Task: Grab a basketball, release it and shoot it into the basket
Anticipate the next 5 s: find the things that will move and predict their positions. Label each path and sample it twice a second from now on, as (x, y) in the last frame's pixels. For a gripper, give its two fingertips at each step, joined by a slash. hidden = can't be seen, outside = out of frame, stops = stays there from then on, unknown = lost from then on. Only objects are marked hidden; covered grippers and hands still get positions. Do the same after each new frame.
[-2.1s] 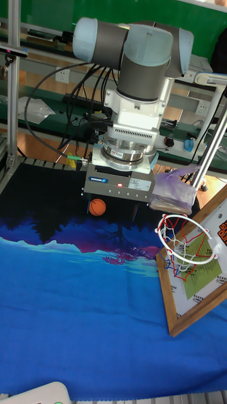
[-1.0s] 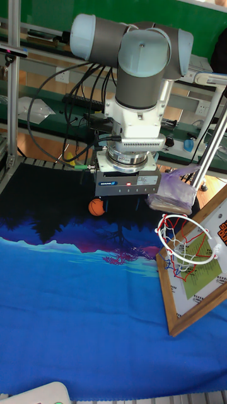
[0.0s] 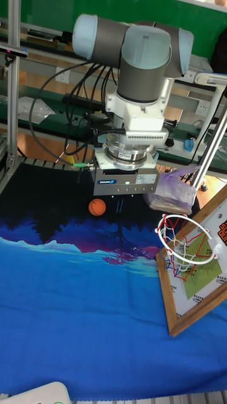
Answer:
robot gripper: (117, 212)/(121, 212) (118, 218)/(122, 218) (116, 221)/(120, 221) (122, 228)/(126, 227) (126, 233)/(130, 233) (114, 231)/(118, 231) (105, 223)/(109, 223) (97, 212)/(101, 212) (99, 215)/(103, 215) (95, 213)/(104, 212) (86, 210)/(108, 204)

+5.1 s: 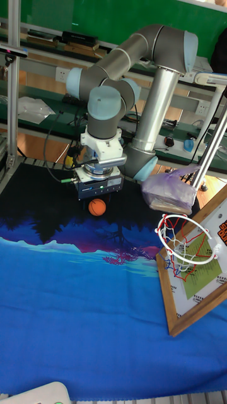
small orange basketball: (97, 207) (97, 207) (97, 207) (97, 207) (97, 207) (97, 207) (97, 207) (99, 207) (104, 208) (109, 208) (107, 210)
robot gripper: (84, 209)/(109, 202) (85, 208)/(110, 202) (85, 206)/(110, 202) (85, 205)/(110, 204) (86, 210)/(111, 209) (86, 209)/(108, 209) (87, 209)/(106, 209) (89, 209)/(107, 209) (94, 210)/(113, 209) (99, 212)/(119, 210) (97, 212)/(117, 212)

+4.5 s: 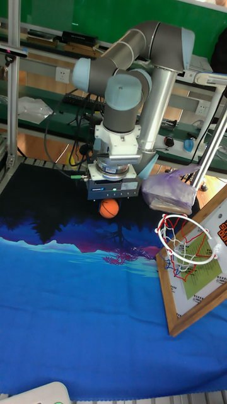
small orange basketball: (109, 208) (107, 210) (104, 211) (102, 211) (106, 210) (131, 204) (155, 198) (174, 199) (182, 209) (191, 220) (192, 224)
robot gripper: (99, 212)/(119, 210) (97, 212)/(117, 212) (94, 213)/(115, 213) (92, 214)/(113, 214) (95, 213)/(116, 213) (119, 208)/(142, 206) (143, 204)/(167, 199) (161, 206)/(186, 198) (170, 217)/(195, 207) (178, 228)/(203, 217) (180, 233)/(205, 220)

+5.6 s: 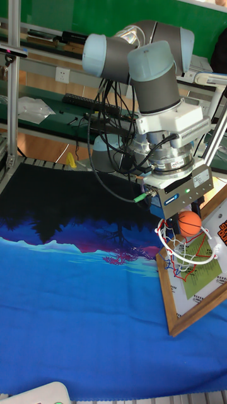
small orange basketball: (189, 224) hidden hidden hidden hidden (144, 242) (157, 234) (161, 224) (170, 221) (174, 221) (176, 220)
robot gripper: (176, 233)/(200, 219) (167, 226)/(193, 211) (158, 220)/(186, 202) (144, 213)/(170, 199) (125, 205)/(144, 196) (115, 202)/(128, 197) (117, 203)/(126, 200) (118, 201)/(121, 201) (115, 210)/(118, 209) (112, 214)/(115, 213) (109, 218)/(113, 217)

